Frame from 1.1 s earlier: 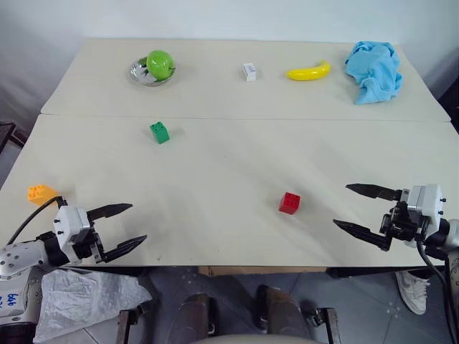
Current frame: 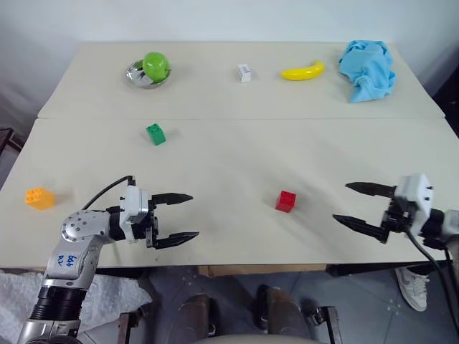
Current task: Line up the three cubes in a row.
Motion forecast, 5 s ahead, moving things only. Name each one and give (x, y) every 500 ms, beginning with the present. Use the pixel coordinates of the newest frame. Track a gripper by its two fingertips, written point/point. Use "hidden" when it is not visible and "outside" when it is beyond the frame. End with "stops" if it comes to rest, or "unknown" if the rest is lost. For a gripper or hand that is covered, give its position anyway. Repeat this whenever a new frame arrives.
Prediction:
red toy block: (285, 201) (289, 203) (278, 191) (269, 186) (267, 182) (270, 182) (274, 182) (276, 182) (278, 183) (280, 183) (276, 182)
green toy block: (156, 134) (159, 133) (156, 134) (155, 134) (153, 134) (157, 133) (163, 132) (165, 131) (168, 130) (171, 130) (180, 129)
orange toy block: (40, 198) (42, 197) (39, 199) (37, 200) (35, 202) (39, 199) (46, 193) (48, 192) (51, 189) (53, 187) (46, 191)
left gripper: (193, 198)/(199, 233) (189, 199)/(197, 234) (182, 195)/(193, 227) (174, 195)/(187, 225) (157, 195)/(174, 222) (126, 188)/(153, 206) (96, 178)/(131, 187) (127, 156)/(154, 161) (146, 141)/(167, 143) (164, 125)/(179, 125) (175, 125)/(188, 133)
right gripper: (345, 185)/(332, 215) (298, 189)/(290, 214) (283, 183)/(276, 199) (272, 176)/(269, 194) (274, 165)/(272, 188) (291, 157)/(287, 190) (311, 168)/(301, 200) (305, 169)/(295, 201) (300, 169)/(290, 202) (295, 169)/(285, 202) (301, 175)/(290, 207)

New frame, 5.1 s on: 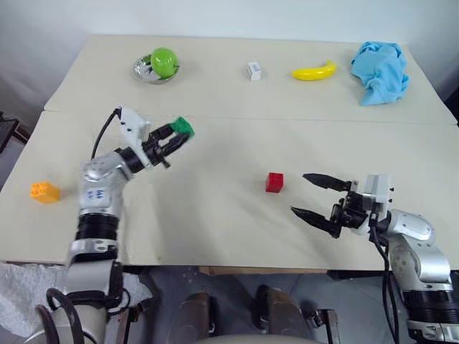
green toy block: (182, 128) (214, 166) (233, 178) (233, 178) (234, 178) (235, 178) (234, 179) (233, 179) stops
orange toy block: (45, 192) (46, 191) (46, 191) (46, 191) (47, 190) (49, 188) (58, 184) (72, 178) (161, 177) (198, 177) (196, 177)
left gripper: (177, 125)/(190, 134) (211, 159)/(219, 173) (231, 163)/(236, 184) (194, 159)/(206, 185) (102, 185)/(131, 198) (4, 236)/(46, 223) (31, 202)/(64, 196) (59, 182)/(83, 183) (156, 172)/(167, 185) (195, 170)/(200, 185) (186, 166)/(189, 188)
right gripper: (302, 176)/(290, 208) (316, 187)/(304, 220) (318, 191)/(307, 226) (305, 183)/(295, 219) (283, 175)/(277, 212) (268, 179)/(265, 220) (267, 182)/(264, 223) (267, 186)/(262, 225) (294, 189)/(284, 226) (310, 194)/(297, 228) (312, 195)/(298, 230)

